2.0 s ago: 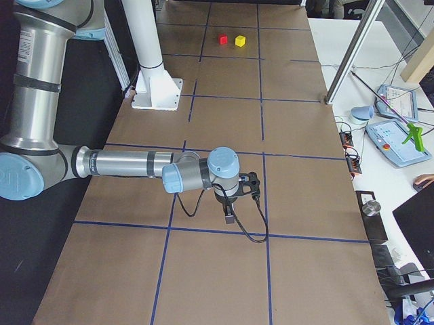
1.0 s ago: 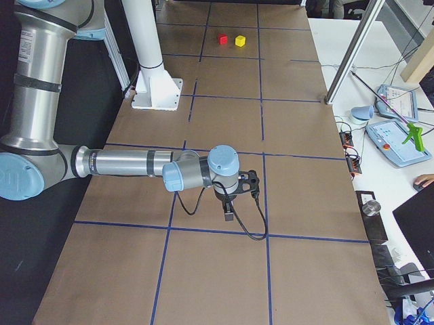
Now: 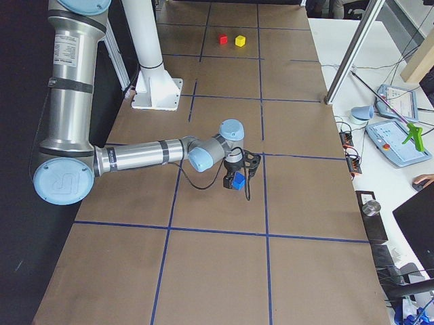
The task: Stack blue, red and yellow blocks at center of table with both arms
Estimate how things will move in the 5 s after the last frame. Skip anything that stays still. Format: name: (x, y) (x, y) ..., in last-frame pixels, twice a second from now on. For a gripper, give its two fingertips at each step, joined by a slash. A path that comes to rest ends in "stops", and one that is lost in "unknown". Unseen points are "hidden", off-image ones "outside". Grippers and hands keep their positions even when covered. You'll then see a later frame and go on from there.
blue block: (238, 181) (238, 181) (238, 181) (238, 181) (238, 181) (239, 165) (240, 137) (241, 109) (242, 94) stops
robot's right gripper: (237, 171)/(230, 188) (244, 167)/(235, 182) (243, 167)/(235, 182) (242, 170)/(233, 184) (241, 174)/(232, 188) (240, 176)/(235, 184) (246, 135)/(242, 143) (240, 99)/(238, 106) (242, 90)/(241, 96) stops

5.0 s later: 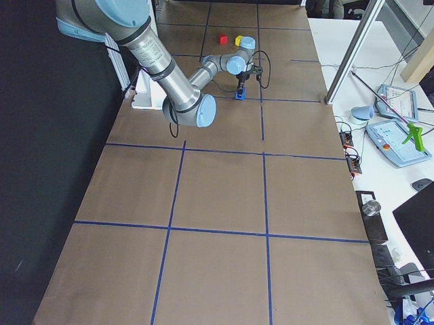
robot's left gripper: outside outside outside (229, 12)/(229, 17) (224, 25)/(228, 31) (222, 30)/(227, 36) (219, 32)/(224, 39) (219, 35)/(223, 40) (222, 41)/(224, 44) (226, 54)/(227, 58) (234, 70)/(234, 76)
robot's right gripper: (240, 91)/(239, 96) (239, 89)/(238, 96) (242, 83)/(240, 95) (241, 94)/(240, 108) (237, 109)/(237, 123) (235, 112)/(234, 126) (234, 112)/(234, 126) (234, 111)/(234, 125) (235, 109)/(234, 124) (242, 113)/(241, 129) (244, 119)/(243, 136)

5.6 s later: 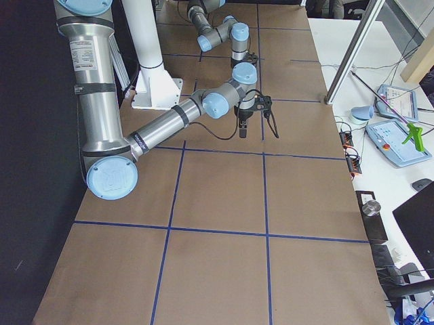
robot's left gripper: (236, 81)/(235, 87) (238, 83)/(237, 89) (239, 84)/(238, 89) (238, 83)/(238, 90) (243, 76)/(242, 85) (249, 53)/(248, 61) (247, 35)/(241, 43) (244, 24)/(237, 32) (243, 28)/(236, 35) (243, 30)/(237, 37) (243, 32)/(237, 38)

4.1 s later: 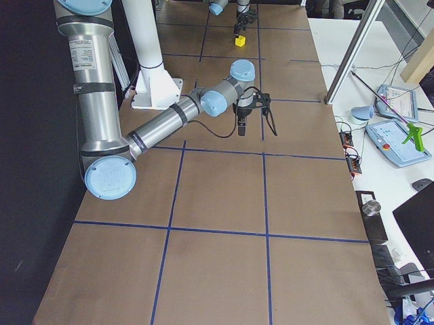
yellow block: (240, 41) (240, 41) (240, 41) (240, 41) (241, 46) (243, 50) (244, 55) (240, 63) (236, 71) hidden hidden
robot's left gripper: (243, 29)/(236, 36) (243, 30)/(237, 37) (243, 32)/(237, 39) (243, 34)/(237, 40) (243, 35)/(238, 41) (242, 38)/(238, 42) (246, 47)/(244, 50) (242, 62)/(241, 66) (235, 72)/(234, 78) (237, 75)/(236, 81) (238, 76)/(238, 82)

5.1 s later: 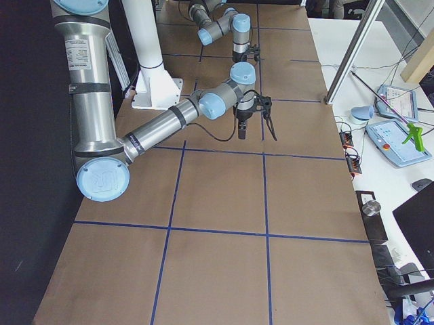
robot's left gripper: (238, 76)/(238, 82) (239, 76)/(238, 82) (239, 76)/(239, 83) (242, 71)/(242, 80) (248, 50)/(248, 57) (243, 21)/(239, 27) outside/(235, 1) outside stops
robot's right gripper: (244, 120)/(242, 138) (244, 121)/(242, 138) (244, 121)/(242, 138) (244, 122)/(242, 139) (247, 127)/(245, 145) (251, 150)/(252, 169) (245, 182)/(247, 204) (232, 212)/(235, 237) (229, 217)/(231, 242) (229, 216)/(232, 242) (231, 204)/(235, 228)

